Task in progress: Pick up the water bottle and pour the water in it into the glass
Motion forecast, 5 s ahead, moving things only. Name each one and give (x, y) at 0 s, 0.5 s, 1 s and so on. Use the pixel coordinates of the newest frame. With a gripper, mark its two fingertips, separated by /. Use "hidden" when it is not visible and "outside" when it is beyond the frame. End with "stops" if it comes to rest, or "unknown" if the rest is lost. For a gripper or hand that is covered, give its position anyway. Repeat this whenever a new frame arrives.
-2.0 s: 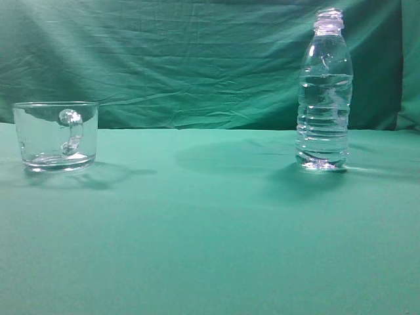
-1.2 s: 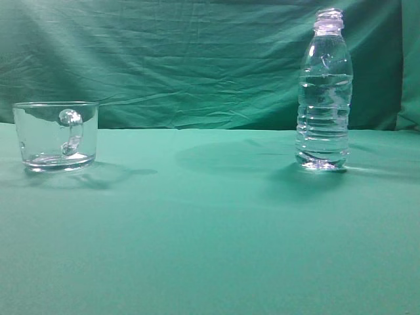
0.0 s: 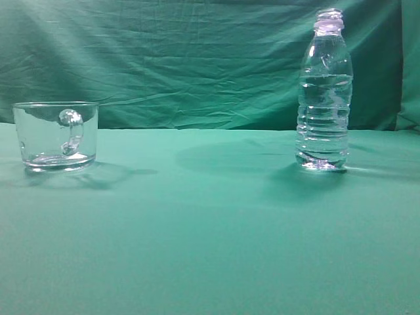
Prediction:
clear plastic water bottle: (325, 91) (325, 91) (325, 91) (325, 91) (325, 91) (325, 91) (325, 91) (324, 92) (324, 92) (319, 83) (298, 48)
robot's right gripper: outside outside outside (359, 33)/(411, 40) (319, 84)/(367, 88) (301, 109)/(347, 113) (299, 123)/(337, 126) (308, 120)/(330, 122) (309, 121)/(328, 122) (301, 122)/(320, 122) (285, 74)/(301, 71)

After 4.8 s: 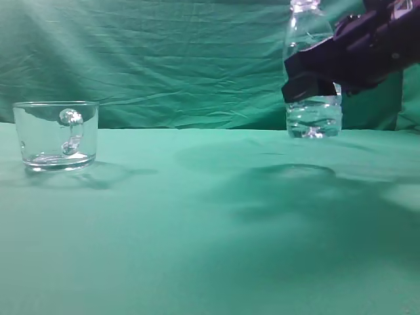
clear plastic water bottle: (310, 61) (280, 28) (217, 9) (164, 37) (138, 67) (125, 79) stops
robot's right gripper: (295, 98)/(313, 96) (274, 63)/(288, 58) (217, 40)/(231, 33) (156, 74)/(167, 63) (144, 101)/(150, 87) (141, 105)/(142, 89) (139, 104)/(136, 87) (144, 104)/(138, 86) stops

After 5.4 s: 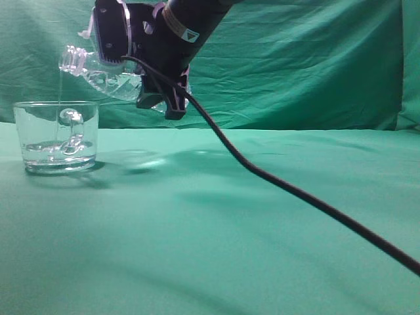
clear plastic water bottle: (125, 77) (131, 65) (140, 0) (229, 0) hidden hidden (376, 0) (376, 20) (377, 45) (374, 70) (370, 91)
robot's right gripper: (144, 103)/(141, 86) (136, 90)/(147, 79) outside outside outside outside outside (396, 15)/(417, 14) (372, 64)/(393, 62) (358, 119)/(377, 117) (352, 125)/(382, 121)

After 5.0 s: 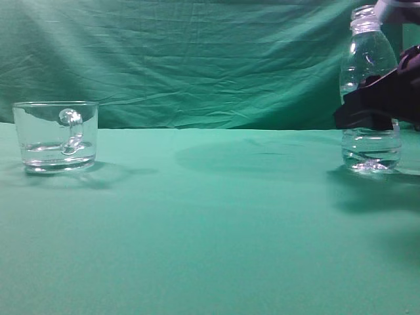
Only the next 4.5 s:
robot's right gripper: (353, 124)/(379, 121) (347, 102)/(395, 98) (391, 45)/outside outside outside stops

